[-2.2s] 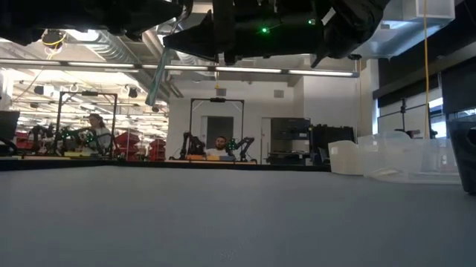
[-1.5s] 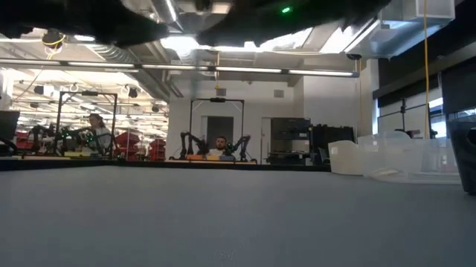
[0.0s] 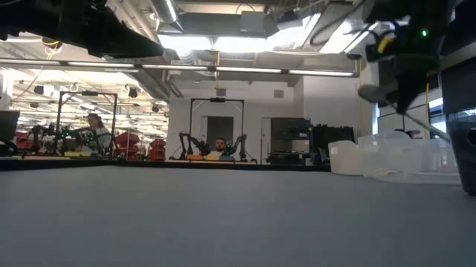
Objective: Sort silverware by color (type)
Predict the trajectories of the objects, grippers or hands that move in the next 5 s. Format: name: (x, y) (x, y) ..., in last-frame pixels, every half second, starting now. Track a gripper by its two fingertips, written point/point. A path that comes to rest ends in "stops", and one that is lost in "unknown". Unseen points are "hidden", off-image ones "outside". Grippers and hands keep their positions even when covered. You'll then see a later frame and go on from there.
teal-handled spoon: (405, 113) (408, 143) (411, 172) stops
gray-handled utensil: hidden hidden hidden hidden hidden hidden hidden hidden (143, 38) (150, 37) (178, 38)
robot's left gripper: (163, 51)/(160, 49) (163, 51)/(160, 49) (142, 62)/(131, 57) (4, 54)/outside outside outside outside outside outside outside (139, 6)/outside
robot's right gripper: (399, 109)/(399, 109) (422, 134)/(422, 133) (337, 85)/(340, 90) (300, 58)/(296, 67) (284, 42)/(279, 58) (291, 32)/(285, 52) (282, 17)/(279, 38) (223, 0)/(230, 27) (137, 1)/(152, 23) (136, 16)/(137, 17) (167, 26)/(167, 27)

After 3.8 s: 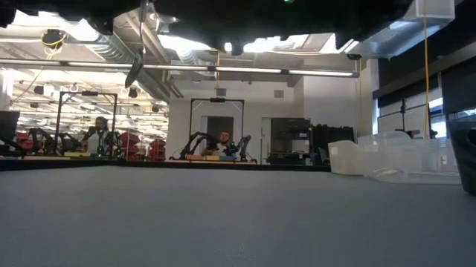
gray-handled utensil: (140, 39) (147, 37) (155, 36) (245, 46) (356, 60) (411, 122) (414, 173) stops
robot's left gripper: outside outside outside (119, 23)/(104, 11) (121, 33)/(106, 21) (122, 33)/(107, 22) (126, 42)/(113, 33) (167, 74)/(159, 69) (140, 79)/(137, 77) (122, 77)/(119, 75) (118, 73)/(115, 71)
robot's right gripper: (165, 5)/(177, 29) (133, 12)/(140, 20) (142, 30)/(142, 30) (236, 26)/(236, 26) (346, 64)/(346, 64) (408, 123)/(408, 123) (429, 141)/(429, 136) (293, 71)/(293, 76) (322, 91)/(322, 92) (352, 69)/(352, 71) (367, 87)/(367, 88)

